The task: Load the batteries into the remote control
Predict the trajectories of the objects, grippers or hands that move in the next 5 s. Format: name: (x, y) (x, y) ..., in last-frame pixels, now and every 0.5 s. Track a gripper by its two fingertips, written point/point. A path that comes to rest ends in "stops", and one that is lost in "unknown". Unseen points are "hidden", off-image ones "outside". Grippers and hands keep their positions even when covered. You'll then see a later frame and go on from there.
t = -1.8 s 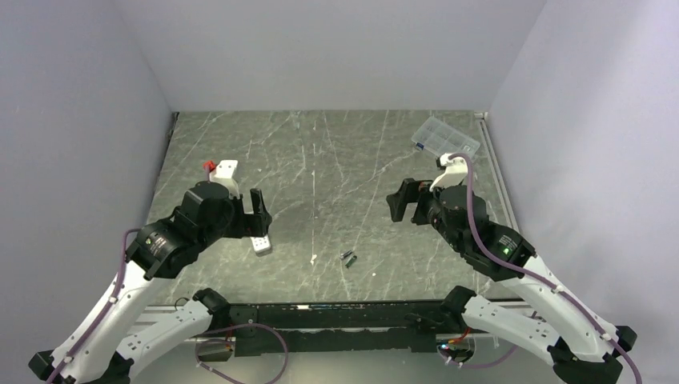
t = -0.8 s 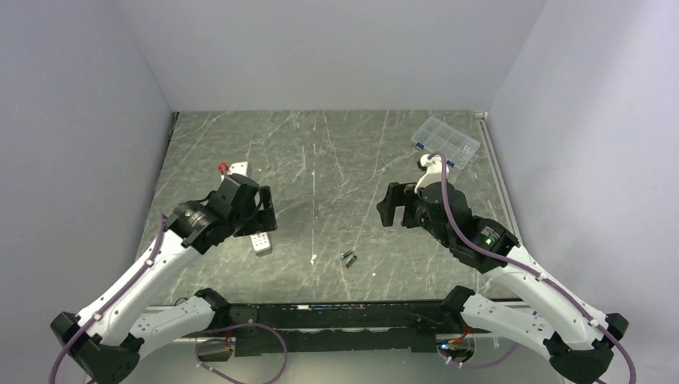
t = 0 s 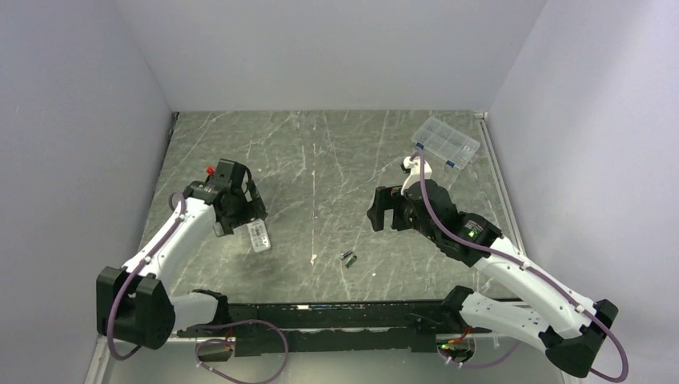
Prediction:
white remote control: (259, 236) (259, 236) (259, 236) (259, 236) (260, 233) (270, 225) (284, 216) (294, 215) (301, 217) (305, 218) (306, 219)
robot's left gripper: (233, 231)/(262, 218) (242, 237)/(270, 224) (246, 237)/(272, 227) (250, 237)/(268, 230) (252, 236)/(267, 230) (266, 225)/(280, 219) (282, 220)/(293, 211) (292, 221)/(300, 210) (301, 225)/(307, 212) (305, 224)/(311, 211) (307, 225)/(313, 213)
robot's right gripper: (369, 212)/(400, 206) (366, 217)/(396, 210) (365, 219)/(394, 212) (366, 219)/(395, 212) (367, 219)/(396, 212) (364, 224)/(392, 216) (352, 226)/(376, 218) (329, 232)/(352, 223) (310, 228)/(334, 218) (305, 228)/(324, 221) (307, 227)/(317, 223)

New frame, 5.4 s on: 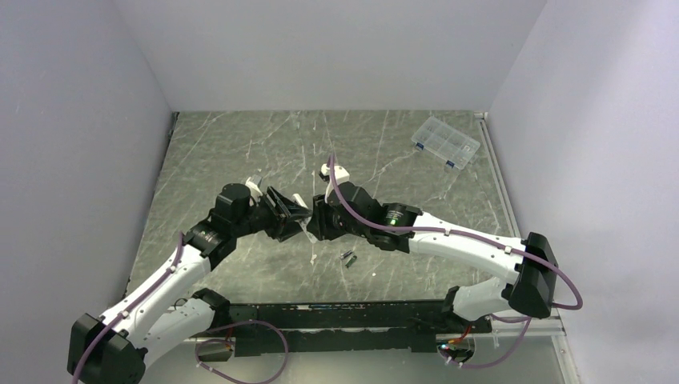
white remote control: (306, 219) (307, 217) (316, 215) (328, 221) (331, 226) (328, 227) (325, 228) (324, 227) stops
robot's left gripper: (306, 225)/(312, 212) (307, 223)/(313, 211) (306, 224)/(319, 203) (305, 217)/(319, 197) (304, 220)/(317, 199) (306, 226)/(319, 205) (310, 228)/(319, 209) (314, 225)/(317, 216) stops
robot's right gripper: (308, 228)/(315, 225) (309, 226)/(316, 223) (319, 224)/(325, 221) (339, 230)/(345, 225) (341, 237)/(346, 230) (337, 234)/(341, 227) (336, 234)/(338, 228) (337, 234)/(340, 228) (337, 233)/(340, 227) (339, 243)/(345, 227) (348, 246)/(360, 224)

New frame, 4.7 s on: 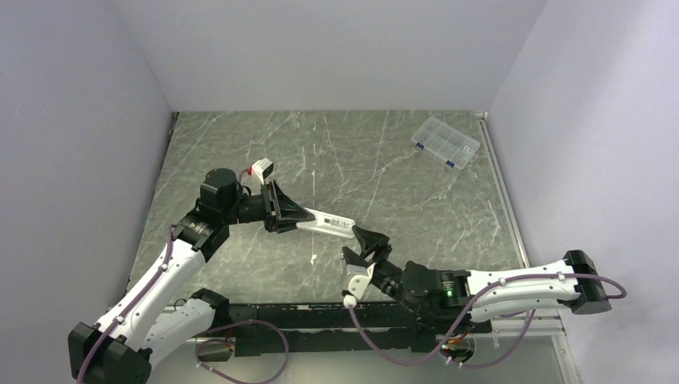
robot's right gripper: (343, 247)/(351, 227) (349, 247)/(365, 220) (355, 225)/(383, 198) (357, 215)/(384, 196) (356, 214)/(378, 203) (354, 220)/(371, 213) (349, 220)/(367, 216) (343, 222)/(363, 218) stops

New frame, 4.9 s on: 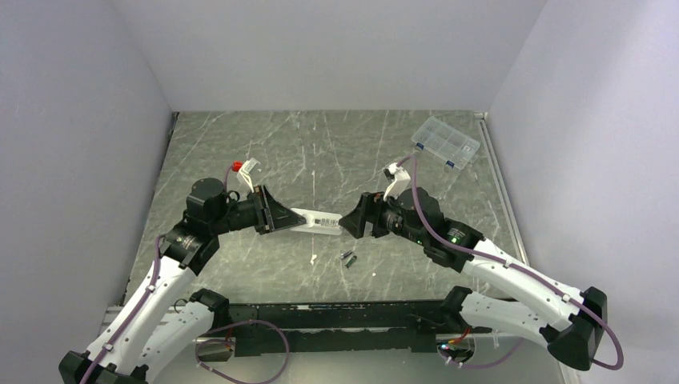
robot's right gripper: (340, 220)/(362, 215) (339, 220)/(362, 215) (338, 219)/(360, 215) (338, 219)/(360, 215) (335, 219)/(355, 215) (335, 218)/(355, 214) (336, 221)/(353, 216) (331, 224)/(344, 217) stops

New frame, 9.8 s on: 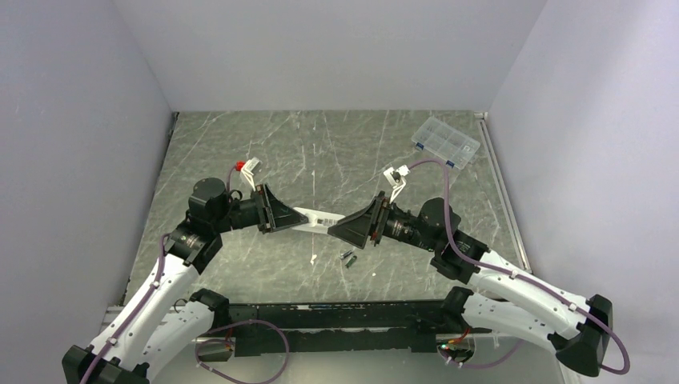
white battery cover with label: (331, 223) (332, 222) (333, 222) (333, 222) (332, 221) (331, 221) (330, 222) (329, 223) (329, 225) hidden (371, 244)

